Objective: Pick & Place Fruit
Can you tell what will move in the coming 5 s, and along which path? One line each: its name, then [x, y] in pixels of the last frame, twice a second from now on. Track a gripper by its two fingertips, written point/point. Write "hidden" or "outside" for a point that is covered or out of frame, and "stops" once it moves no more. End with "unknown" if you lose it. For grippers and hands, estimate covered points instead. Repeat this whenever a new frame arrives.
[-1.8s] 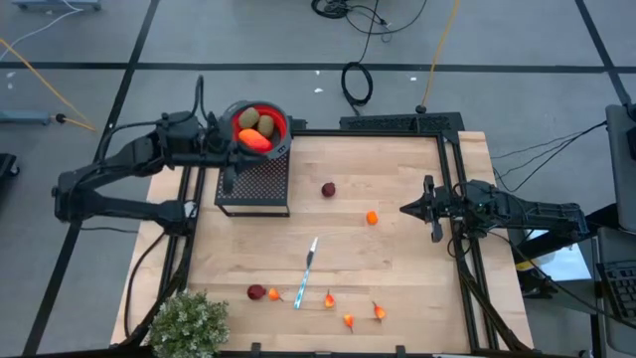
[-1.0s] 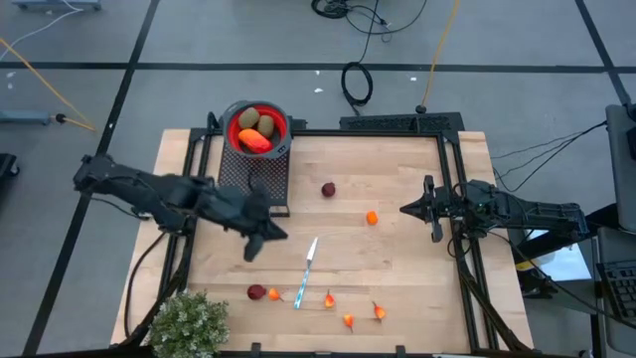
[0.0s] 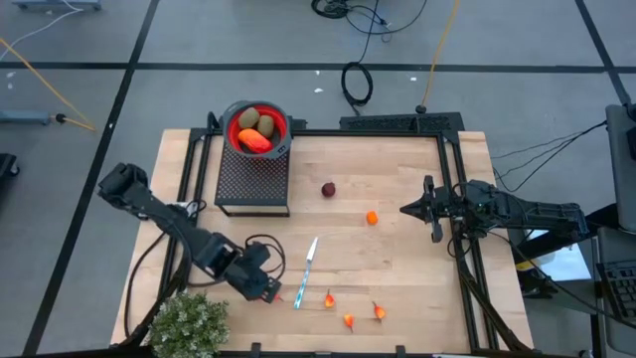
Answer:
robot's left gripper: [267, 287]/[267, 287] [255, 288]/[255, 288] [254, 292]/[254, 292] [261, 294]/[261, 294] [261, 304]/[261, 304] [252, 296]/[253, 296] [248, 291]/[259, 294] [246, 289]/[265, 300] [246, 277]/[254, 300] [260, 279]/[257, 304] [258, 281]/[255, 305]

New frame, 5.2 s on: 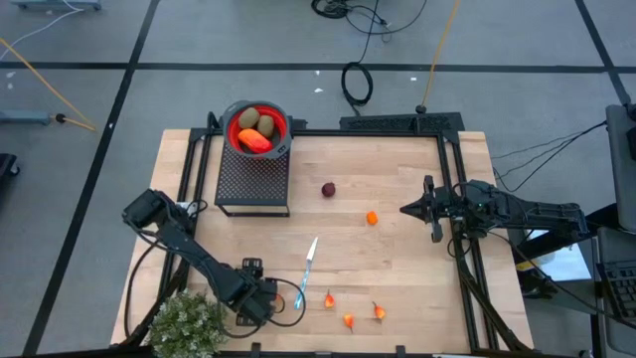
large red onion: hidden hidden hidden hidden hidden [321, 266] [334, 266] [346, 260] [350, 250] [355, 239] [345, 226]
small orange pepper: [274, 297] [274, 297] hidden hidden hidden hidden [288, 289] stops
robot's left gripper: [258, 281]/[255, 305] [256, 286]/[254, 301] [264, 287]/[263, 301] [268, 276]/[268, 291] [293, 262]/[294, 278] [314, 254]/[318, 271] [343, 263]/[345, 282] [355, 254]/[356, 271] [364, 246]/[363, 262] [364, 235]/[359, 248] [364, 228]/[351, 238]

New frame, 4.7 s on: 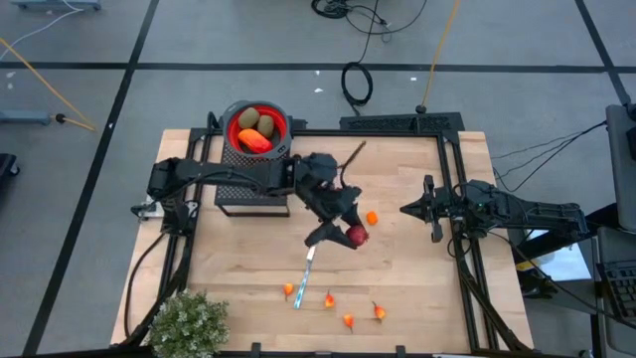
large red onion: [357, 235] [337, 220] [318, 206] hidden hidden hidden hidden hidden [270, 130] stops
robot's left gripper: [364, 235]/[355, 247] [363, 223]/[348, 233] [328, 203]/[308, 217] [335, 220]/[314, 230] [361, 229]/[356, 234] [331, 200]/[337, 207] [302, 142]/[311, 150] [275, 116]/[285, 122] [269, 117]/[277, 124] [266, 120]/[274, 129] [271, 127]/[278, 137]

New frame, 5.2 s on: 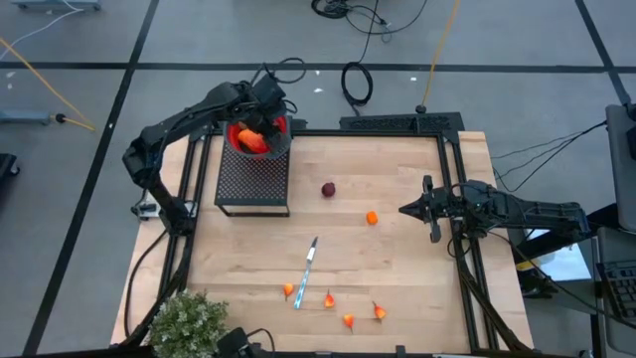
robot's left gripper: [271, 126]/[277, 136] [271, 130]/[277, 140] [272, 130]/[277, 140] [271, 128]/[278, 142] [260, 106]/[269, 119] [267, 120]/[269, 124] [277, 136]/[277, 136] [276, 165]/[276, 165] [255, 177]/[255, 178] [242, 186]/[242, 186] [231, 190]/[231, 190]
robot's right gripper: [399, 210]/[399, 210] [399, 210]/[399, 210] [399, 210]/[399, 210] [399, 210]/[399, 210] [399, 211]/[399, 211] [399, 211]/[399, 211] [399, 211]/[399, 211] [399, 211]/[399, 211] [391, 195]/[391, 195] [371, 190]/[371, 190] [347, 182]/[347, 182]

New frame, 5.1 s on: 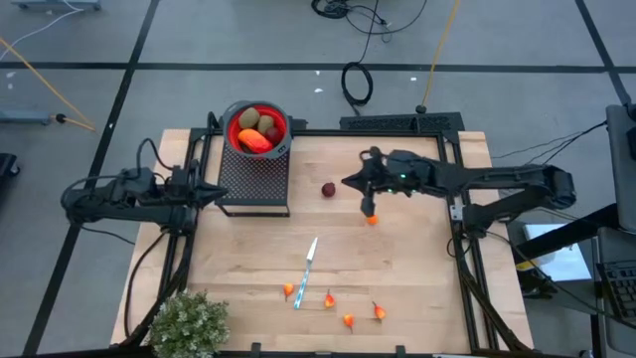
small dark red onion: [328, 190] [328, 190] [328, 190] [328, 190] [328, 190] [328, 190] [328, 190] [328, 190] [329, 191] [327, 202] [326, 204]
robot's right gripper: [342, 181]/[342, 181] [325, 182]/[325, 182] [328, 176]/[328, 172] [320, 182]/[321, 167] [319, 191]/[322, 173] [322, 192]/[326, 176] [323, 193]/[327, 176] [324, 198]/[327, 182] [325, 201]/[329, 185] [330, 213]/[332, 197] [324, 210]/[325, 192]

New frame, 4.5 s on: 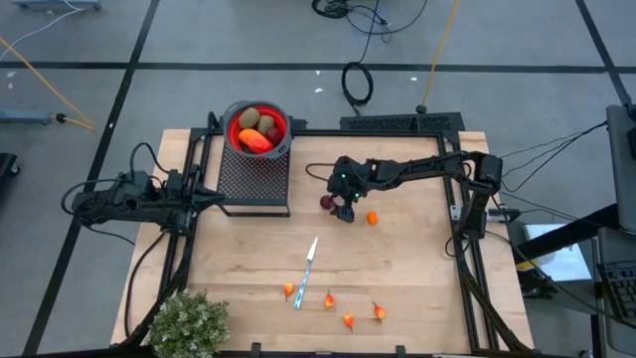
small dark red onion: [327, 202] [326, 204] [325, 205] [325, 206] [326, 206] [326, 205] [325, 205] [325, 187] [328, 180] [330, 174] [326, 182]
robot's left gripper: [225, 197]/[225, 198] [225, 197]/[225, 198] [225, 197]/[225, 198] [225, 197]/[225, 198] [225, 197]/[225, 198] [225, 197]/[225, 198] [224, 194]/[223, 195] [228, 185]/[227, 186] [262, 176]/[261, 185] [305, 181]/[307, 193] [322, 187]/[326, 198]
robot's right gripper: [330, 213]/[332, 197] [324, 210]/[325, 192] [323, 211]/[323, 193] [323, 216]/[323, 199] [322, 217]/[321, 199] [322, 214]/[322, 201] [320, 212]/[320, 200] [319, 194]/[321, 179] [322, 187]/[324, 172] [325, 178]/[326, 163] [321, 186]/[321, 172]

